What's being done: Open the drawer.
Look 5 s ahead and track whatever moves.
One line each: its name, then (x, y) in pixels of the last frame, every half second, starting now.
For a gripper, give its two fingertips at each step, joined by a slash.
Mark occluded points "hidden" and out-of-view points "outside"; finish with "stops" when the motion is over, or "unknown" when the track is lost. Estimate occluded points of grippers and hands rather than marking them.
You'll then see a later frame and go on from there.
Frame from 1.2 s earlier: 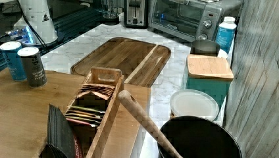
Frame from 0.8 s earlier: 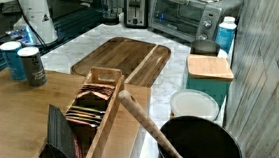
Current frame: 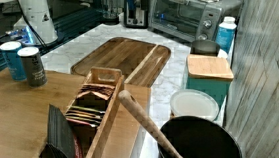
wooden drawer: hidden hidden hidden hidden hidden hidden hidden hidden hidden (86, 89) (90, 82)
black robot gripper: (132, 18)/(143, 10) (123, 34)/(135, 24) (114, 49)/(126, 38) (105, 65)/(117, 53) (99, 73)/(113, 62) (94, 80)/(110, 70) (91, 84)/(107, 75) (88, 89)/(104, 80) (91, 82)/(105, 74) (95, 72)/(107, 64) (100, 64)/(111, 57)

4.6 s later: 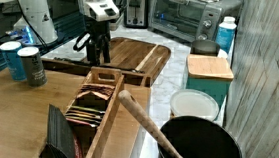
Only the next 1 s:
wooden drawer: (86, 89) (91, 81) (96, 72)
black robot gripper: (96, 70)/(107, 62) (101, 63)/(113, 56) (106, 56)/(118, 49)

